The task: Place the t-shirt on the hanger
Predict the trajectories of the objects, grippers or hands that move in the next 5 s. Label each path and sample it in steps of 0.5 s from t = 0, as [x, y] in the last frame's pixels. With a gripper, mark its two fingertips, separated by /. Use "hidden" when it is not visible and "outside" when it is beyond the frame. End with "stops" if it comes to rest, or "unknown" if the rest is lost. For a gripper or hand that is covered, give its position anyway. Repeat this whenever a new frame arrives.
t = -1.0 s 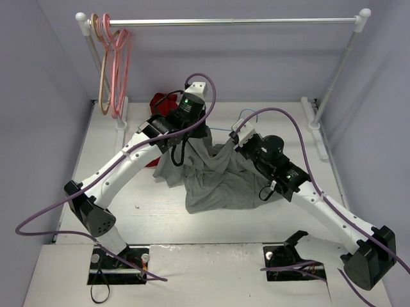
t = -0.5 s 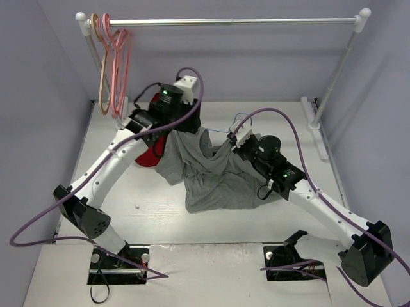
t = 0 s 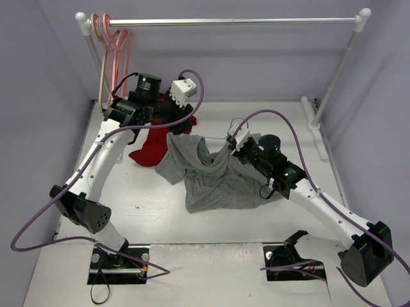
grey t-shirt: [217, 174] [217, 175] [218, 175] [220, 176] [219, 168] [218, 127] [217, 98] [221, 107] [226, 115] [229, 123] [228, 126]
blue wire hanger: [225, 145] [224, 146] [224, 147] [230, 146] [228, 132] [224, 81] [219, 43] [225, 47] [232, 51] [237, 56] [237, 61]
robot's left gripper: [185, 120]/[191, 128] [187, 133]/[191, 141] [190, 142]/[193, 149] [201, 152]/[201, 152] [197, 135]/[197, 135] [188, 99]/[188, 100] [183, 66]/[184, 67] [200, 94]/[201, 95] [212, 71]/[213, 72] [226, 78]/[227, 78] [211, 75]/[230, 81]
robot's right gripper: [229, 144]/[230, 143] [228, 145]/[229, 144] [227, 146]/[228, 146] [232, 143]/[233, 143] [249, 135]/[251, 132] [255, 117]/[273, 106] [263, 115]/[283, 106] [263, 120]/[283, 112] [263, 125]/[283, 117] [265, 129]/[285, 121] [265, 134]/[287, 126]

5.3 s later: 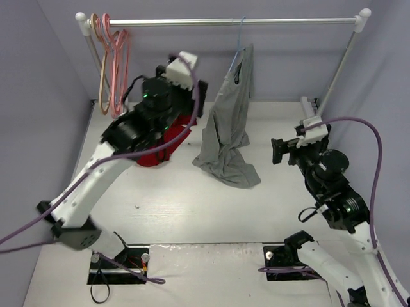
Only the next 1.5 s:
robot's left gripper: [182, 86]/[203, 94] [142, 166]/[160, 173] [136, 168]/[155, 174] [136, 168]/[155, 174]
robot's right gripper: [272, 139]/[300, 130] [281, 159]/[310, 153] [289, 161]/[318, 159] [286, 159]/[315, 157]

